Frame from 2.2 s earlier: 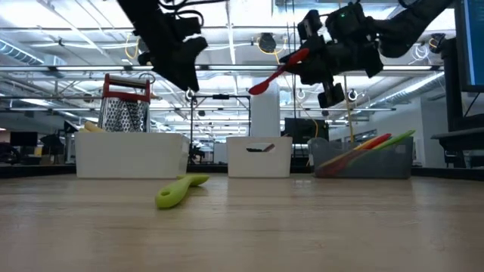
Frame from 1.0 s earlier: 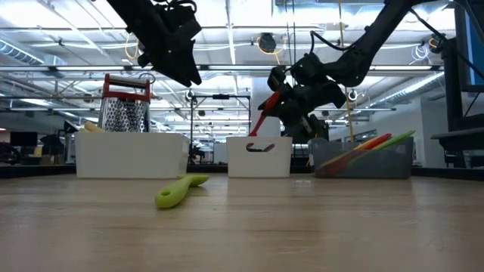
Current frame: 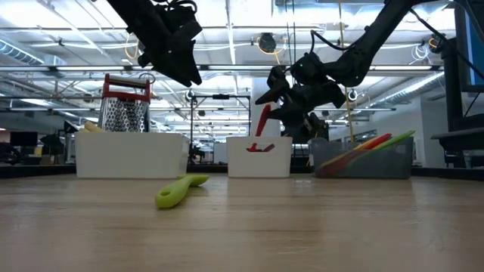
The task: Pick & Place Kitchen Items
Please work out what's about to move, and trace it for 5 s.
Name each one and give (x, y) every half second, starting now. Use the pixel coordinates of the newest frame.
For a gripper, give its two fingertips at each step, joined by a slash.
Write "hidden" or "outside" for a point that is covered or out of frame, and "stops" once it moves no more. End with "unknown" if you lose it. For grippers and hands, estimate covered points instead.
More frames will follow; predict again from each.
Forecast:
red spoon: (259, 134) (258, 141) (256, 148) (255, 154) stops
robot's left gripper: (193, 85)/(202, 83) (193, 85)/(202, 83) (197, 87)/(204, 83) (202, 82)/(210, 71) (215, 63)/(227, 42) (207, 91)/(231, 70) (194, 119)/(228, 101) (187, 131)/(222, 116) (175, 192)/(210, 183) (177, 207)/(210, 199) (183, 203)/(196, 200)
robot's right gripper: (256, 101)/(262, 112) (259, 94)/(267, 104) (260, 72)/(264, 85) (279, 30)/(279, 31) (314, 26)/(314, 26) (334, 12)/(333, 12) (335, 58)/(335, 58) (349, 55)/(349, 55) stops

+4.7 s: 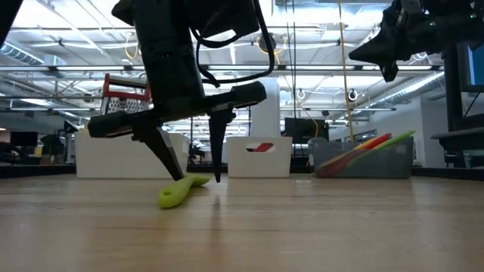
lime green spoon: (183, 190) (181, 190) (190, 175) (266, 75) (272, 68) (268, 88) (270, 116) (268, 125) (275, 141) (277, 152) (277, 152)
robot's left gripper: (181, 205)/(212, 198) (190, 201)/(192, 201) (204, 175)/(206, 174) (268, 86)/(269, 85) (280, 69)/(280, 68) (265, 97)/(266, 96) (268, 125)/(269, 125) (266, 133)/(266, 132) (260, 137)/(262, 132) (257, 140)/(264, 128) (272, 92)/(280, 77)

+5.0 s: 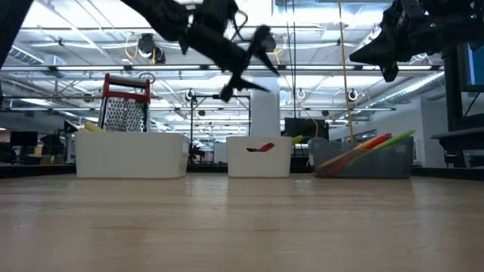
robot's left gripper: (272, 92)/(280, 77) (265, 32)/(274, 12) (260, 1)/outside outside (257, 1)/outside (244, 24)/(249, 1) (237, 50)/(243, 28) (201, 56)/(203, 33) (160, 45)/(157, 23) (141, 57)/(133, 36) (135, 65)/(125, 46)
robot's right gripper: (350, 57)/(350, 57) (350, 57)/(350, 57) (350, 57)/(350, 57) (350, 57)/(350, 57) (350, 57)/(350, 57) (350, 57)/(350, 57) (350, 57)/(350, 57) (351, 61)/(351, 61) (353, 60)/(353, 60) (361, 57)/(361, 57) (363, 76)/(363, 76)

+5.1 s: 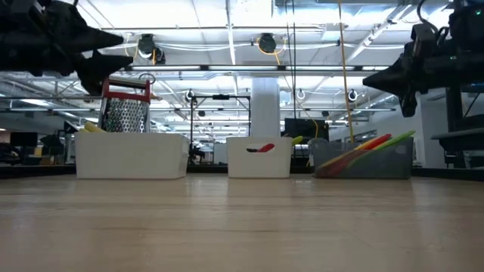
robot's left gripper: (134, 59)/(123, 41) (127, 72)/(119, 58) (125, 89)/(118, 79) stops
robot's right gripper: (363, 79)/(363, 79) (363, 92)/(363, 92) (362, 103)/(362, 103) stops

